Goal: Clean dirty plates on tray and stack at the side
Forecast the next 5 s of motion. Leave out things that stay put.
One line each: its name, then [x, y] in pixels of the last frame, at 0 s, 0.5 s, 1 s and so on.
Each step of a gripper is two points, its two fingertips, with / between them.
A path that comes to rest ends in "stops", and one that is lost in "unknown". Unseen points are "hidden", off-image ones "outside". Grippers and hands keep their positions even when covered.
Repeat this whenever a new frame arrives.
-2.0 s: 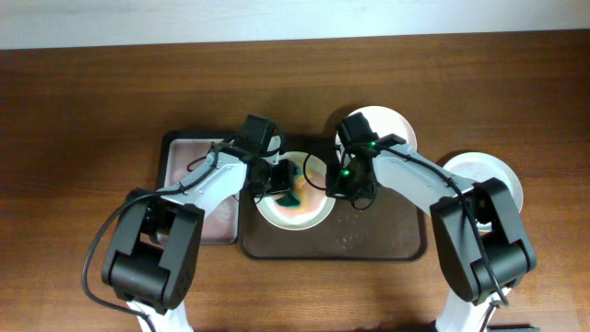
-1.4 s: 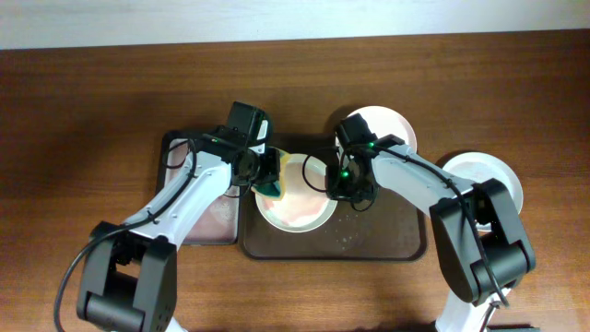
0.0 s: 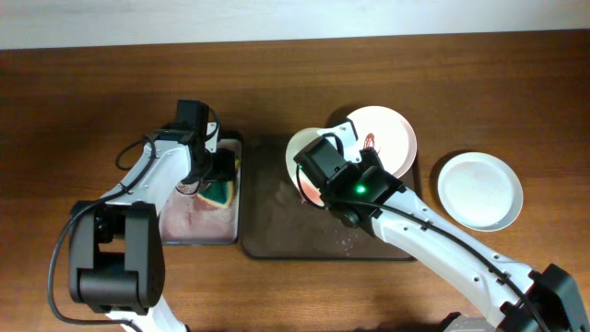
cream white plate: [323, 169] [328, 161] [328, 160] [328, 160] [327, 154] [332, 144] [335, 119] [380, 120] [437, 141] [480, 176] [478, 190]
robot's left gripper: [205, 173]/[233, 171] [221, 173]/[224, 173] [204, 175]/[234, 174] [220, 187]/[221, 187] [195, 183]/[226, 183] stops
robot's right gripper: [361, 157]/[361, 157] [367, 152]/[367, 152] [366, 151]/[367, 151] [366, 151]/[366, 151] [365, 147]/[365, 147] [370, 143]/[370, 143] [367, 116]/[368, 116] [386, 118]/[386, 118] [498, 166]/[498, 166] [521, 203]/[524, 208] [466, 152]/[483, 167]

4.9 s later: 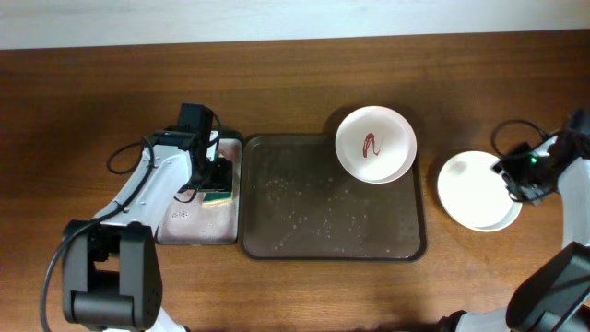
pale pink plate: [376, 145] [376, 145] [376, 145] [354, 163] [317, 184] stops
robot's left gripper: [195, 184]/[227, 183] [195, 184]/[227, 183] [195, 184]/[227, 184] [195, 185]/[227, 185] [195, 185]/[227, 184] [194, 185]/[227, 184] [194, 185]/[227, 184] [197, 179]/[228, 178] [217, 171]/[217, 171] [205, 187]/[225, 186] [201, 187]/[227, 186]
robot's right gripper: [485, 163]/[500, 180] [419, 128]/[441, 132] [412, 141]/[419, 142] [389, 172]/[389, 172] [345, 177]/[365, 182] [345, 171]/[367, 175] [355, 183]/[355, 183] stops

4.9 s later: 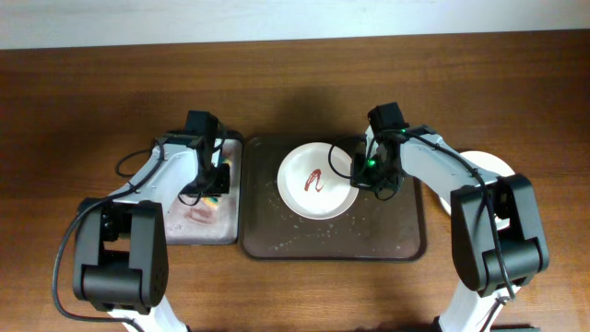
green and yellow sponge: [217, 182] [214, 181] [215, 182] [212, 156] [205, 141] [196, 133] [191, 133] [200, 160] [227, 167] [271, 162] [297, 181]
pale pink plate: [317, 181] [317, 181] [317, 181] [317, 181] [317, 181] [317, 181] [317, 181] [317, 181] [312, 185] [303, 192] [302, 193]
robot's left gripper: [210, 190]/[218, 190] [203, 175]/[227, 174] [215, 177]/[216, 177] [213, 170]/[213, 170] [194, 132]/[194, 132] [184, 128]/[184, 128] [180, 124]/[180, 124] [196, 154]/[196, 154] [216, 165]/[216, 165] [278, 160]/[278, 160] [307, 180]/[307, 180]
robot's right gripper: [356, 185]/[356, 185] [356, 185]/[356, 185] [356, 185]/[356, 185] [356, 186]/[356, 186] [356, 186]/[356, 186] [356, 186]/[356, 186] [356, 186]/[356, 186] [356, 186]/[356, 186] [355, 187]/[355, 187] [340, 195]/[340, 195] [340, 195]/[340, 195]

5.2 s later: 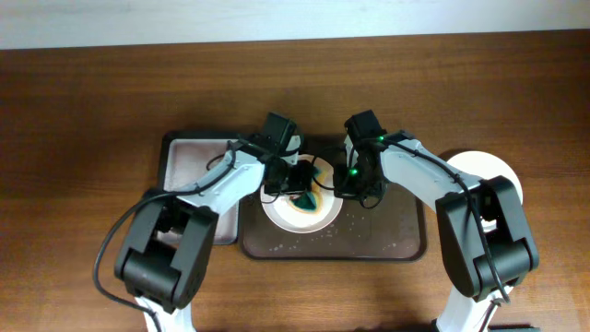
green and yellow sponge: [308, 188] [289, 187] [295, 177] [289, 186] [261, 172] [225, 163] [218, 179] [214, 184] stops
pale pink plate: [301, 194] [300, 194] [300, 196] [300, 196] [300, 196] [302, 195] [320, 184] [345, 152] [340, 134] [346, 131] [395, 137]
robot's left gripper: [310, 187]/[310, 187] [286, 187]/[286, 187] [296, 172]/[296, 172] [287, 185]/[287, 185] [270, 162]/[270, 162] [219, 152]/[219, 152] [215, 176]/[215, 176] [196, 173]/[228, 170] [203, 173]/[226, 171] [201, 172]/[223, 170] [210, 190]/[211, 190]
robot's right gripper: [339, 195]/[340, 195] [338, 196]/[338, 196] [338, 196]/[338, 196] [338, 197]/[338, 197] [332, 198]/[343, 199] [339, 198]/[339, 199] [362, 175]/[362, 175] [380, 143]/[381, 143] [372, 136]/[372, 136] [379, 135]/[379, 135] [434, 143]/[434, 143]

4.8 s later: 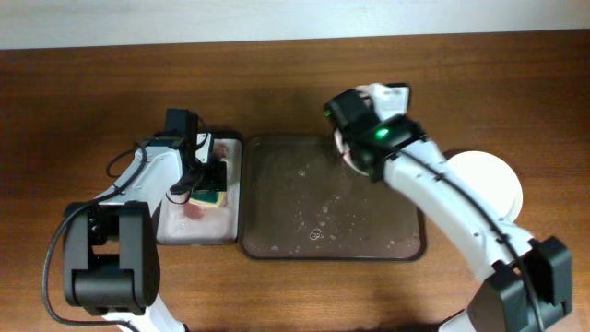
pale pink plate: [368, 131] [435, 146] [476, 167] [483, 187] stops
robot's left gripper: [197, 186]/[225, 184] [209, 190]/[212, 190] [194, 190]/[222, 189] [187, 188]/[222, 185] [178, 184]/[219, 175] [162, 231]/[206, 216] [148, 224]/[196, 216] [135, 228]/[189, 223] stops
robot's right gripper: [407, 134]/[407, 134] [474, 163]/[474, 163] [514, 191]/[514, 191] [521, 200]/[539, 217] [422, 164]/[460, 178] [402, 194]/[447, 199] [411, 202]/[459, 204] [416, 205]/[465, 206] [421, 203]/[473, 199] [426, 197]/[481, 190] [427, 190]/[481, 186]

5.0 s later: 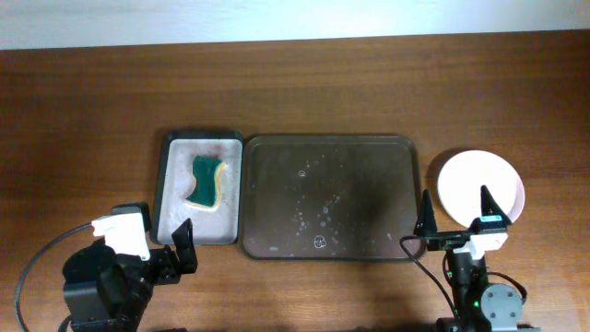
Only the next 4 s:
robot's left gripper: [135, 228]/[189, 223] [135, 228]/[189, 223] [135, 228]/[189, 223] [135, 230]/[189, 225] [153, 206]/[204, 210] [161, 210]/[210, 213] stops
robot's right gripper: [427, 190]/[481, 186] [418, 200]/[467, 197] stops

